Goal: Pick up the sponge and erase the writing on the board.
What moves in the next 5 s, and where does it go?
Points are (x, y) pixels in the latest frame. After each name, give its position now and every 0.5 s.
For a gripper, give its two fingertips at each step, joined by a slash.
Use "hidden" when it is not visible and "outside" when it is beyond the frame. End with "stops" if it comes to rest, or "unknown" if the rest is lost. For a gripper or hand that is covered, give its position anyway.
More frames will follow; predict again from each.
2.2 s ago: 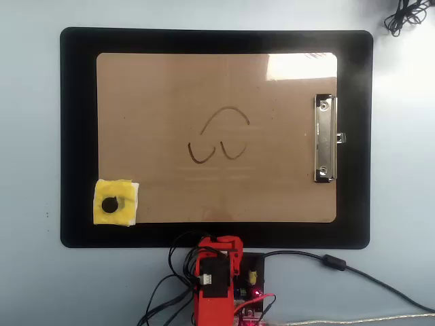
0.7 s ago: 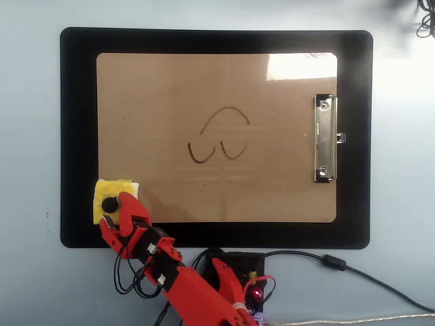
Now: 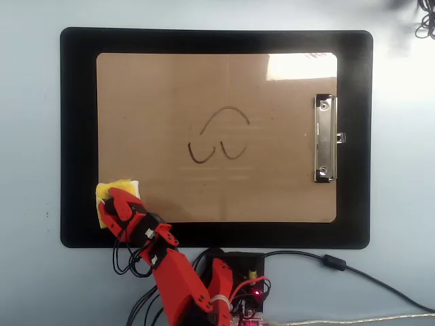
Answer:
yellow sponge with black knob: (119, 203) (160, 195) (237, 173) (240, 161) (243, 148) (241, 144) (232, 153) (221, 179) (224, 127) (231, 136) (227, 150)
red robot gripper: (101, 200)/(109, 191) (146, 185)/(155, 180) (235, 156)/(243, 157) (239, 143)/(247, 145) (242, 130)/(251, 132) (241, 126)/(249, 128) (232, 135)/(241, 137) (219, 161)/(227, 162) (223, 108)/(231, 109) (229, 117)/(238, 118) (225, 132)/(233, 132)

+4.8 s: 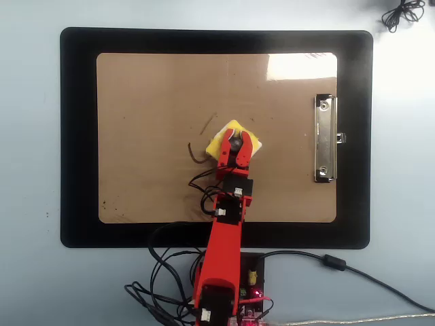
yellow sponge with black knob: (234, 148) (216, 152) (199, 145) (201, 114) (207, 170) (194, 163) (200, 173) (191, 171) (167, 158) (111, 195) (111, 198)
red robot gripper: (233, 130)/(241, 131) (212, 134)/(221, 134) (194, 128)/(203, 127) (196, 96)/(205, 95) (201, 153)/(210, 153) (187, 147)/(195, 145) (194, 156)/(202, 155) (183, 156)/(192, 154) (154, 145)/(164, 141) (90, 190)/(99, 180) (111, 198)/(133, 180)

